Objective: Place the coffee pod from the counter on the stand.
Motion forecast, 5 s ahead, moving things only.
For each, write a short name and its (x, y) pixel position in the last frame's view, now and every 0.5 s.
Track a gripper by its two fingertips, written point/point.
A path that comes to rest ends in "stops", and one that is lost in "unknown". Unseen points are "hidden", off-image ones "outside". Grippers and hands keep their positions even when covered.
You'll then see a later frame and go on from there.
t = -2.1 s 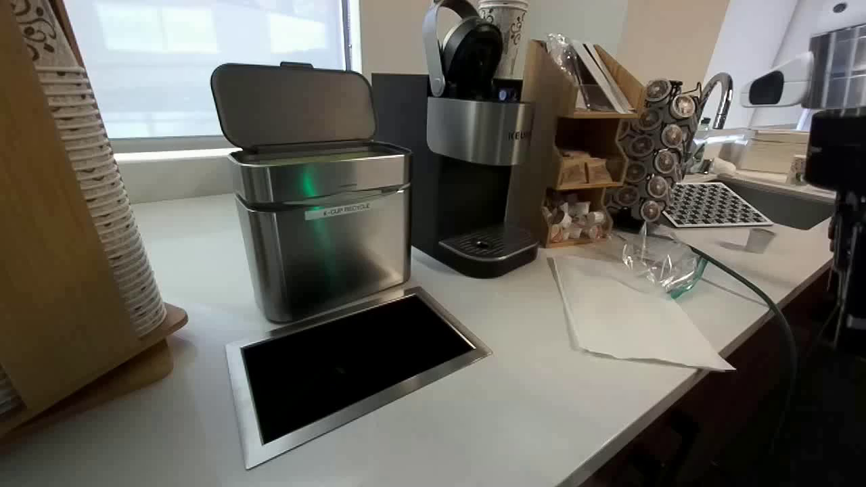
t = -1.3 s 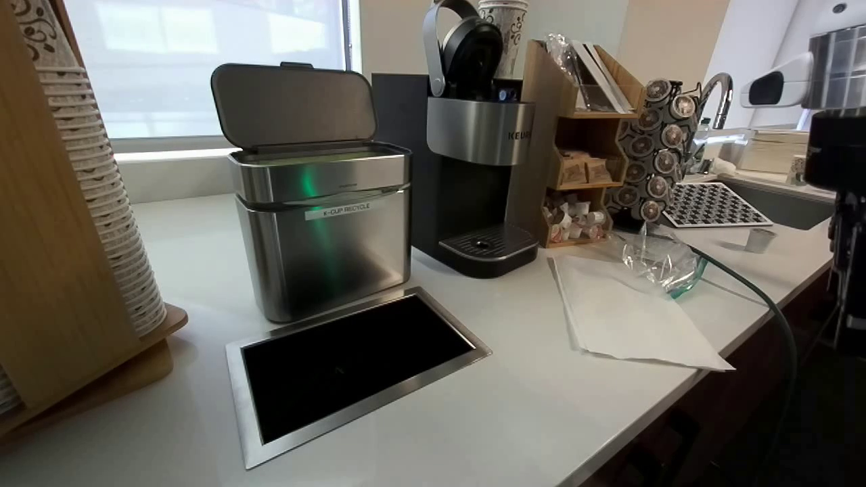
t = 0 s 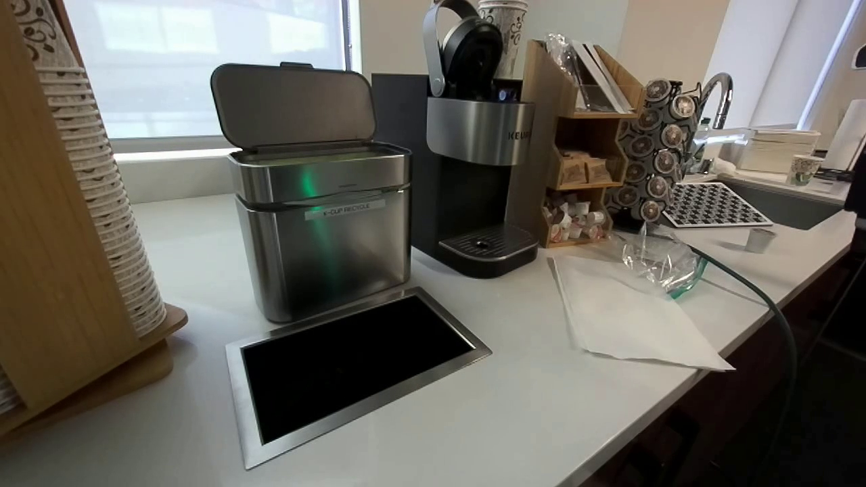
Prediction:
gripper: outside outside/(849, 235) outside/(812, 214) outside/(818, 208) outside/(822, 209) outside/(823, 188) (862, 194)/(802, 184) (851, 200)/(793, 189) (842, 208)/(785, 198) (815, 217)/(762, 208) (798, 227)/(748, 220)

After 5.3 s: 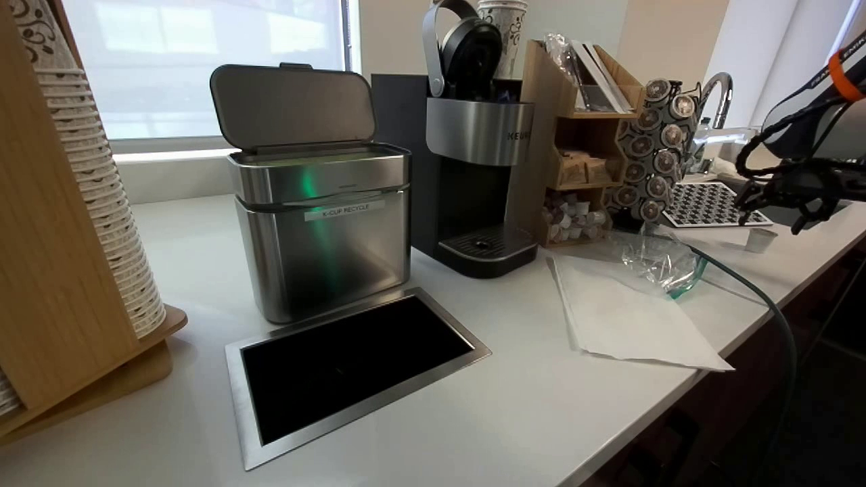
white coffee pod: (759, 239) (761, 235) (762, 230) (763, 217) (762, 187) (761, 158) (749, 133) (747, 120) (752, 99) (753, 85) (744, 84)
gripper: (792, 231)/(743, 224) (780, 236)/(743, 232) (774, 235)/(747, 232) (782, 215)/(755, 211) (787, 184)/(759, 180) (777, 154)/(751, 148) (760, 127)/(737, 120) (761, 124)/(738, 117) (766, 99)/(745, 88) (769, 87)/(750, 73) (754, 86)/(738, 72)

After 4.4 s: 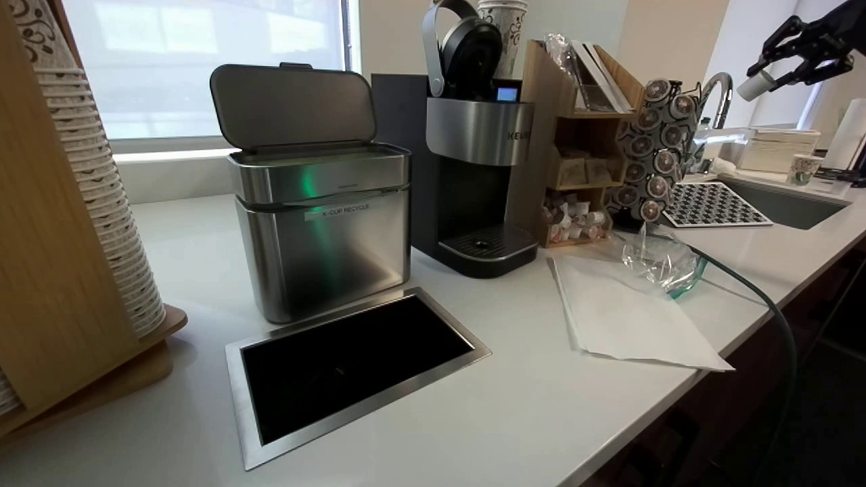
white coffee pod: (755, 85) (746, 84) (736, 84) (725, 85) (715, 85) (713, 87) (710, 88) (705, 90) (701, 92) stops
gripper: (769, 87)/(750, 75) (758, 86)/(741, 72) (743, 88)/(728, 73) (734, 90)/(720, 75) (724, 90)/(712, 74) (719, 92)/(707, 77) (712, 96)/(699, 82) (708, 98)/(696, 83) (707, 101)/(693, 84) (712, 104)/(691, 79) (721, 105)/(699, 80)

